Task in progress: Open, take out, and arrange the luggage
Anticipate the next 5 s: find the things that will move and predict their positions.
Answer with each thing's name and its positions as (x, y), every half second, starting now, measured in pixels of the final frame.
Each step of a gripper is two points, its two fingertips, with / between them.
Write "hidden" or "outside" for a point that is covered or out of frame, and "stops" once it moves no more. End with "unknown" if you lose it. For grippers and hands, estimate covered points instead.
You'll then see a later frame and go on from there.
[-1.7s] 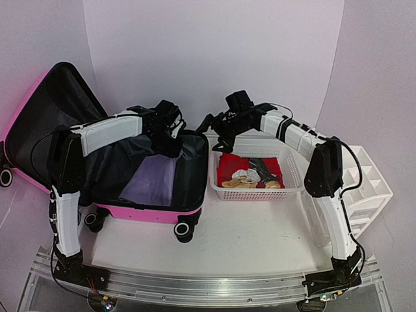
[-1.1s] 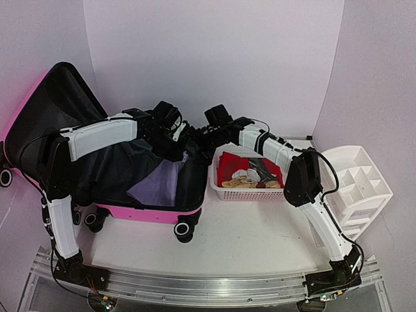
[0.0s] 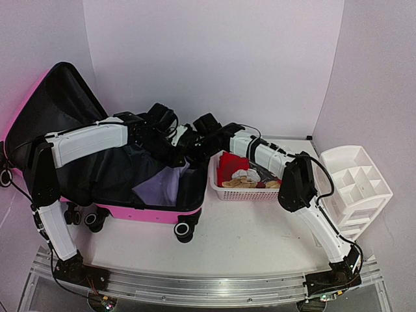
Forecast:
purple cloth: (163, 184) (181, 174) (200, 164) (220, 159) (236, 162) (242, 168) (248, 171) (253, 173) stops
robot's left gripper: (183, 165)/(184, 165) (172, 147)/(184, 153) (160, 138)/(173, 144) (162, 141)/(175, 146) (165, 142)/(178, 147) (168, 144)/(180, 149) (168, 144)/(180, 148) (170, 145)/(182, 150) (170, 145)/(182, 150) (169, 143)/(181, 148) (168, 142)/(180, 147)
robot's right gripper: (180, 167)/(181, 168) (181, 161)/(183, 162) (216, 137)/(217, 137) (241, 143)/(242, 143) (257, 151)/(258, 152) (264, 160)/(265, 161) (275, 177)/(287, 178) (277, 178)/(298, 178) (272, 171)/(292, 179) (275, 168)/(293, 180) (277, 172)/(289, 181)

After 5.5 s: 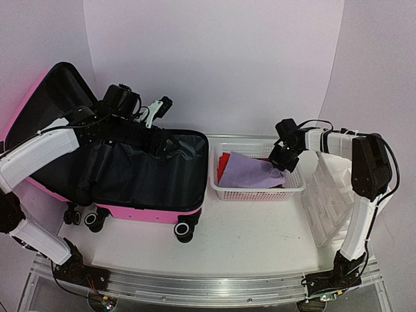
robot's right gripper: (275, 167)/(276, 167) (261, 152)/(262, 152) (252, 153)/(253, 153) (272, 163)/(273, 164) (263, 157)/(281, 156) (232, 162)/(246, 163) (227, 157)/(241, 159) (224, 156)/(239, 158) (229, 158)/(232, 158) (223, 156)/(224, 156) (218, 155)/(234, 155)

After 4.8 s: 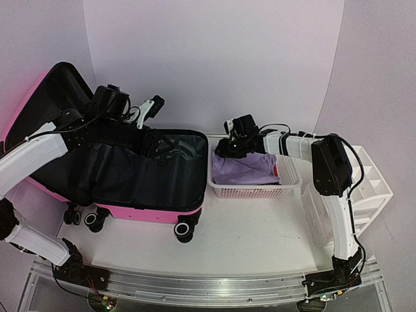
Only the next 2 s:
robot's left gripper: (161, 142)/(173, 147) (162, 144)/(175, 149) (166, 146)/(178, 151) (155, 136)/(169, 141) (67, 69)/(91, 66)
robot's right gripper: (216, 152)/(225, 153) (236, 156)/(253, 155) (268, 181)/(274, 180) (274, 169)/(294, 167) (350, 110)/(373, 112)

